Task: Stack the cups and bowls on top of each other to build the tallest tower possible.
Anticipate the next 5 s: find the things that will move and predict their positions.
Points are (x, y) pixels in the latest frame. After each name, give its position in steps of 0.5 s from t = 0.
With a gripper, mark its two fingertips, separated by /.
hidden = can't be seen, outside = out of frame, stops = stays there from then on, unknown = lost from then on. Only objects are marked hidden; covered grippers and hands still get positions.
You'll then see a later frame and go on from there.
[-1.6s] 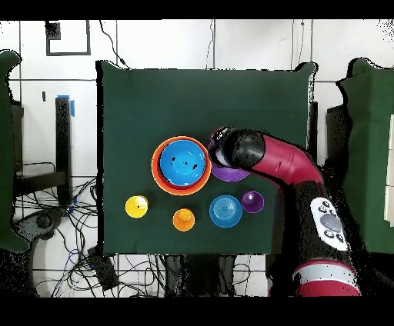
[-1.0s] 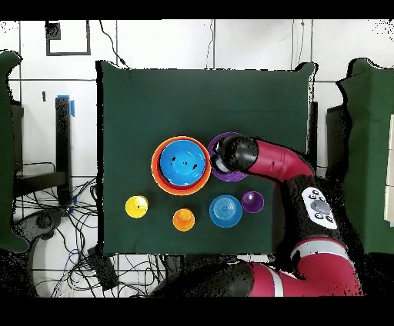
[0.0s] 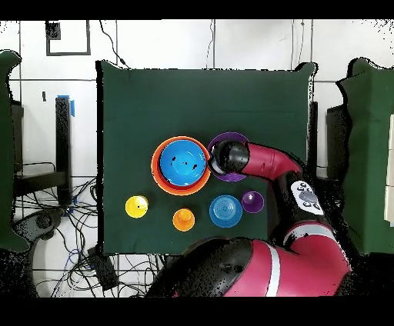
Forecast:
purple bowl: (230, 157) (230, 157) (230, 157) (231, 157) (231, 157) (231, 157) (231, 157) (231, 157) (232, 153) (232, 147) (232, 145)
gripper: (219, 151)/(227, 159) (219, 151)/(227, 158) (220, 148)/(228, 156) (222, 142)/(231, 149) (225, 131)/(234, 139) (226, 124)/(235, 132) (221, 122)/(229, 130) (216, 129)/(224, 137) (214, 132)/(222, 140) (214, 131)/(222, 137) (215, 130)/(221, 135)

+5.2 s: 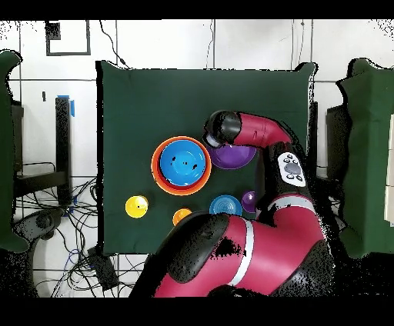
purple bowl: (232, 145) (233, 145) (235, 142) (238, 141) (240, 140) (242, 138) (243, 136) (244, 134) (249, 132) (255, 128) (256, 128)
gripper: (215, 130)/(221, 135) (216, 129)/(222, 134) (218, 126)/(223, 130) (221, 122)/(224, 125) (224, 121)/(225, 121) (229, 118)/(229, 118) (229, 117)/(229, 117) (231, 114)/(231, 114) (236, 112)/(236, 112) (244, 105)/(244, 105) (244, 103)/(244, 103)

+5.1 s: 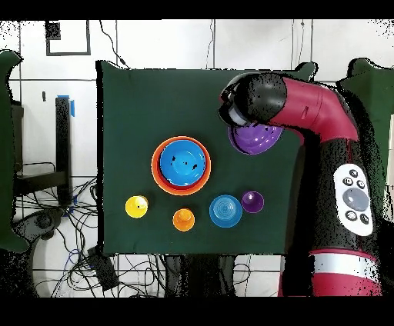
purple bowl: (255, 128) (247, 139) (239, 148) (230, 152) (217, 148) (202, 143) (193, 141) (195, 144) (196, 153) (197, 163) (197, 170)
gripper: (242, 104)/(242, 104) (233, 116)/(233, 116) (223, 126)/(223, 126) (214, 130)/(214, 130) (198, 127)/(198, 127) (178, 124)/(178, 124) (172, 123)/(172, 123) (174, 128)/(174, 128) (175, 139)/(175, 139) (178, 150)/(178, 150) (177, 157)/(177, 157)

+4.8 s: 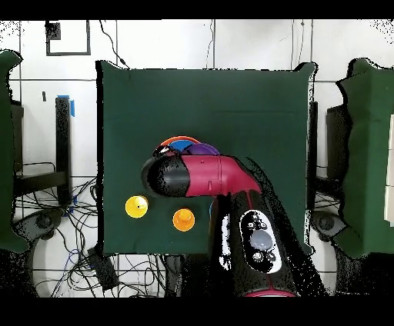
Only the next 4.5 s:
purple bowl: (199, 169) (194, 171) (190, 172) (190, 172) (193, 172) stops
gripper: (178, 156)/(178, 156) (174, 158)/(174, 158) (169, 159)/(169, 159) (168, 160)/(168, 160) (172, 163)/(172, 163) (173, 161)/(173, 161) (168, 158)/(179, 163) (168, 157)/(179, 163) (168, 158)/(179, 163) (171, 157)/(182, 164)

